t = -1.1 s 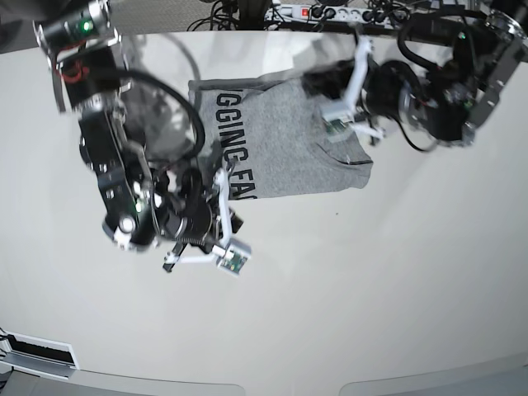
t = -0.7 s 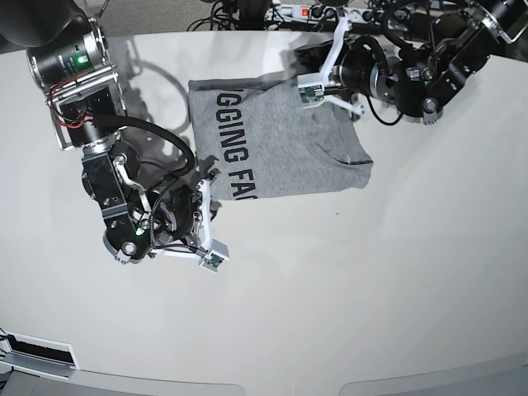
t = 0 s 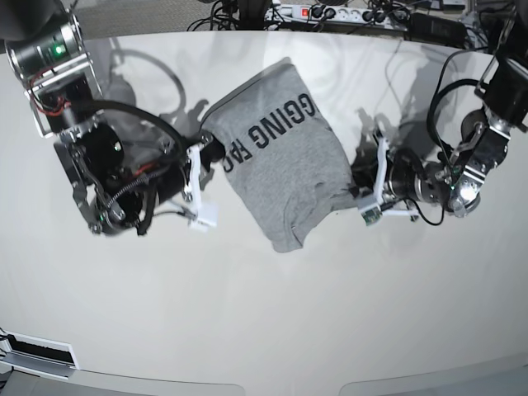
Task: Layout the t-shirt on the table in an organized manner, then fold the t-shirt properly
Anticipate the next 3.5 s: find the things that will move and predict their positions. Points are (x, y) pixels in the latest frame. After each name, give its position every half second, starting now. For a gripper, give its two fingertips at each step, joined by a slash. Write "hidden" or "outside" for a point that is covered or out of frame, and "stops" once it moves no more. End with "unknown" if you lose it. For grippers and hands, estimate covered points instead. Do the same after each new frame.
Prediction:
robot's left gripper: (364, 170)/(364, 170) (348, 225)/(347, 224) (398, 262)/(397, 262) (416, 139)/(416, 139) outside outside outside (350, 12)/(349, 12)
robot's right gripper: (226, 144)/(226, 145) (248, 90)/(248, 91) (197, 166)/(196, 167) (121, 97)/(120, 98) outside outside outside outside

